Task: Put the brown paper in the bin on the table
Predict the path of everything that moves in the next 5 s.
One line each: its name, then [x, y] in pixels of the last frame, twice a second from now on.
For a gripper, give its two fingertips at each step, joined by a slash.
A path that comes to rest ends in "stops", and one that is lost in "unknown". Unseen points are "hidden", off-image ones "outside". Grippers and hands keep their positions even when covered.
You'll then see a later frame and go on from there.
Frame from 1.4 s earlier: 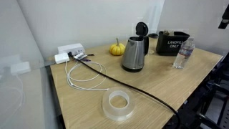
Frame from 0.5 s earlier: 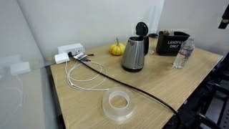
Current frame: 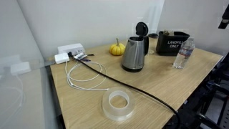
gripper: [225, 23]/[222, 28] [225, 23]/[222, 28] [225, 23]/[222, 28] [225, 23]/[222, 28] [225, 23]/[222, 28] [225, 23]/[221, 28] [226, 6]/[219, 12] [206, 4]/[200, 9] [185, 13]/[181, 16] [179, 22]/[176, 26] [181, 24]/[177, 26]

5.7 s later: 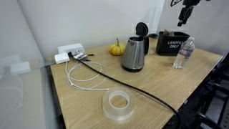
crumpled brown paper: [167, 36] [167, 36] [167, 36] [167, 36] [167, 36] [167, 37] [169, 33] [174, 21] [173, 23] [164, 38] [161, 47]
gripper: [184, 24]/[180, 26] [184, 24]/[180, 26] [181, 24]/[177, 26] [176, 31]/[172, 33] [171, 35]/[168, 37] [169, 36]/[168, 37] [171, 34]/[171, 34] [179, 19]/[179, 19] [178, 16]/[178, 16] [167, 39]/[167, 39] [164, 46]/[165, 46]

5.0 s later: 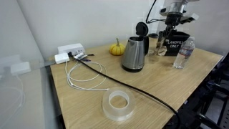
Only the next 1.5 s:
crumpled brown paper: [161, 47] [161, 53] [161, 58] [161, 62]
gripper: [164, 46]/[165, 46] [166, 43]/[171, 44] [167, 40]/[173, 41] [166, 39]/[174, 40]

